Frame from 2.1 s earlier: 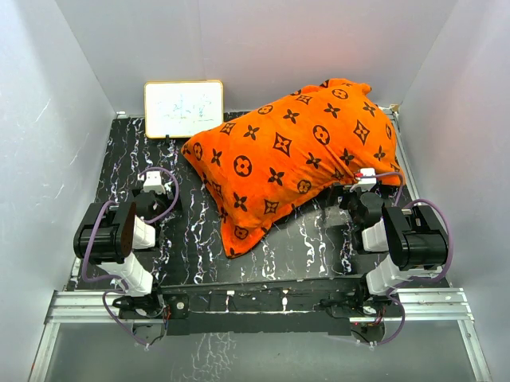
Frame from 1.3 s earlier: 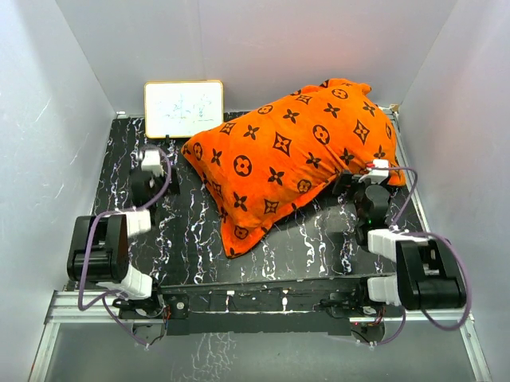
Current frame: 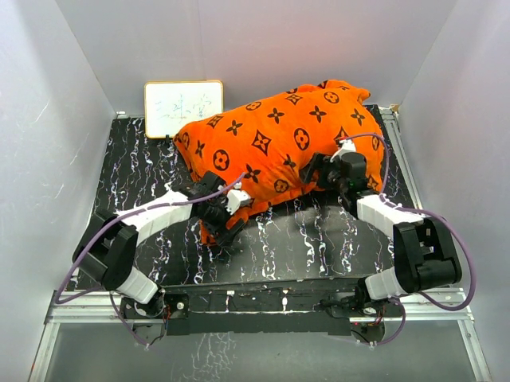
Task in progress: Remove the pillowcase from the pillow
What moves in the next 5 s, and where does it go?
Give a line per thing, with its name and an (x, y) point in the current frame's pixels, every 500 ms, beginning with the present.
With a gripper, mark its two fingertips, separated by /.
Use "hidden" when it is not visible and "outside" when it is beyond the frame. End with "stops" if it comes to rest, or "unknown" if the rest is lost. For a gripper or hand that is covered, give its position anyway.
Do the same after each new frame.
orange patterned pillowcase: (277, 150) (273, 149) (273, 149) (274, 149) (273, 149) (261, 155) (259, 155) (253, 152) (240, 144) (243, 174) (239, 177)
robot's left gripper: (216, 227)/(231, 246) (187, 215)/(191, 218) (187, 215)/(206, 230) (200, 216)/(203, 218) (177, 204)/(178, 204) (155, 199)/(157, 200) (151, 196)/(152, 196) (141, 184)/(143, 184) (118, 151)/(120, 151) (96, 108)/(98, 108) (114, 143)/(129, 146)
robot's right gripper: (297, 172)/(316, 175) (311, 168)/(338, 174) (352, 176)/(379, 188) (353, 172)/(378, 186) (344, 188)/(356, 195) (337, 192)/(361, 205) (319, 203)/(342, 213) (337, 183)/(339, 183) (356, 141)/(357, 141) (378, 86)/(379, 87) (341, 115)/(363, 128)

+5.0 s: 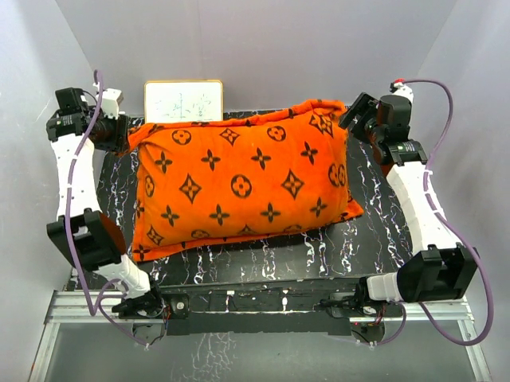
orange patterned pillowcase: (239, 179) (241, 156) (242, 169) (245, 173) (245, 173) (227, 172) (208, 174) (198, 176) stops
robot's left gripper: (115, 144)/(128, 146) (172, 138)/(191, 151) (195, 167)/(196, 168) (176, 193)/(177, 193) (172, 195)/(173, 196) (191, 135)/(206, 146) (240, 161)/(253, 173) (247, 166)/(263, 180) (249, 158)/(267, 171) (249, 160)/(257, 165) (245, 162)/(246, 163)
robot's right gripper: (341, 116)/(362, 128) (334, 116)/(358, 127) (326, 128)/(349, 140) (315, 143)/(334, 154) (314, 144)/(330, 155) (274, 156)/(294, 159) (264, 180)/(284, 181) (260, 180)/(280, 182) (255, 179)/(276, 181) (256, 178)/(277, 180) (267, 182)/(282, 183)

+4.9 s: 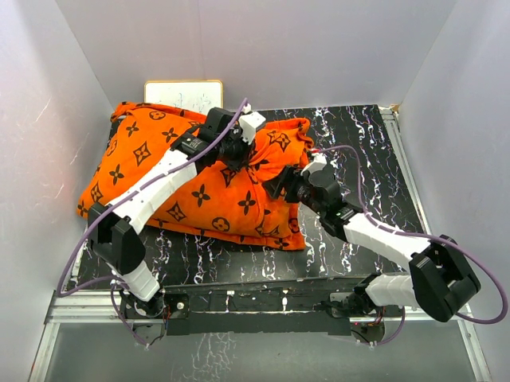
robot's left gripper: (246, 163)/(247, 163) (239, 162)/(240, 163) (235, 166)/(236, 166) (234, 166)/(235, 166) (230, 155)/(241, 166) (259, 165)/(271, 188) (248, 165)/(258, 181) (236, 156)/(243, 169) (229, 165)/(230, 166) (223, 171)/(224, 172) (220, 160)/(221, 161)
robot's right gripper: (264, 183)/(281, 185) (277, 182)/(278, 182) (245, 173)/(265, 172) (255, 183)/(261, 182) (261, 184)/(263, 184) (257, 184)/(258, 184) (261, 186)/(262, 187) (263, 190)/(264, 190) (269, 185)/(272, 186) (237, 175)/(252, 176) (251, 179)/(253, 179)

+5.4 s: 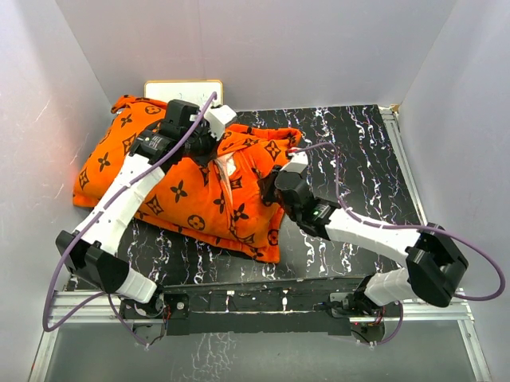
orange patterned pillowcase: (188, 177) (188, 177) (188, 177) (188, 177) (190, 178) (201, 177) (213, 173) stops
white pillow: (189, 175) (189, 175) (189, 175) (190, 175) (192, 176) (201, 175) (213, 172) (214, 167) (214, 168) hidden hidden
robot's left gripper: (215, 155)/(216, 155) (211, 167)/(211, 168) (210, 171)/(211, 171) (209, 169)/(210, 170) (212, 169)/(213, 170) (194, 163)/(205, 171) (178, 98)/(202, 118) (213, 108)/(228, 129) (224, 102)/(237, 125) (238, 108)/(248, 128) (253, 112)/(256, 116)
robot's right gripper: (260, 181)/(262, 181) (270, 175)/(272, 175) (229, 172)/(252, 172) (257, 176)/(266, 176) (272, 172)/(274, 172) (272, 112)/(274, 112) (254, 113)/(256, 112) (241, 114)/(243, 113) (237, 118)/(238, 117) (237, 116)/(239, 115) (241, 116)/(242, 115)

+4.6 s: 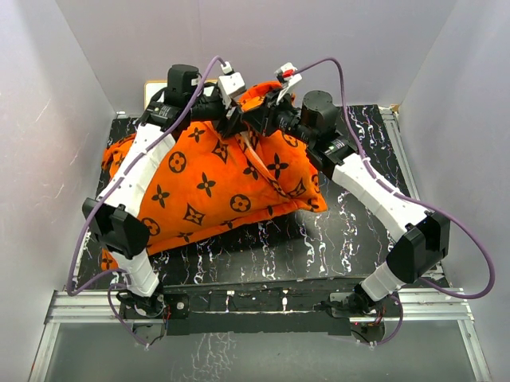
orange patterned pillowcase: (210, 172) (211, 172) (210, 167) (216, 156) (228, 134) (240, 93) (242, 75) (230, 95) (222, 107) stops
robot's left gripper: (242, 110)/(250, 127) (254, 112)/(257, 116) (255, 99)/(256, 100) (244, 74)/(246, 75) (273, 62)/(274, 63) (270, 31)/(271, 33) (234, 90)/(235, 91) (245, 118)/(246, 120) stops
robot's right gripper: (238, 115)/(240, 114) (241, 115)/(243, 115) (256, 111)/(276, 100) (252, 174)/(271, 168) (239, 166)/(258, 166) (254, 120)/(281, 115) (271, 131)/(301, 122) (274, 139)/(305, 125) (250, 106)/(278, 96) (260, 117)/(288, 107) (251, 112)/(278, 105)

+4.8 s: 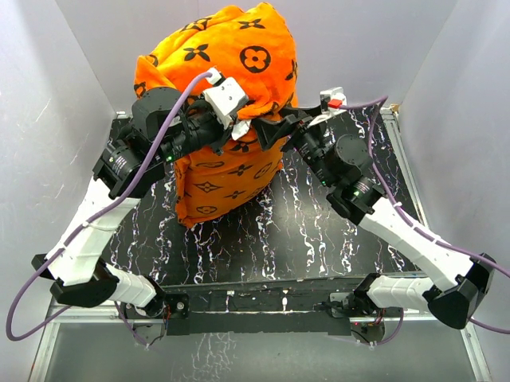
robot's left gripper: (246, 121)/(247, 122) (244, 122)/(245, 123) (243, 108)/(245, 109) (234, 101)/(236, 103) (241, 121)/(242, 122) (243, 122)/(245, 123) (250, 126)/(251, 127) (251, 131)/(252, 132) (250, 132)/(251, 133) (249, 131)/(250, 133) (257, 126)/(258, 128)
robot's right gripper: (252, 116)/(279, 107) (257, 105)/(272, 105) (266, 132)/(270, 133) (262, 159)/(277, 158) (249, 110)/(273, 105) (245, 111)/(268, 108) (265, 122)/(287, 120) (257, 119)/(279, 117) (258, 122)/(275, 116) (253, 117)/(266, 113) (259, 111)/(266, 114)

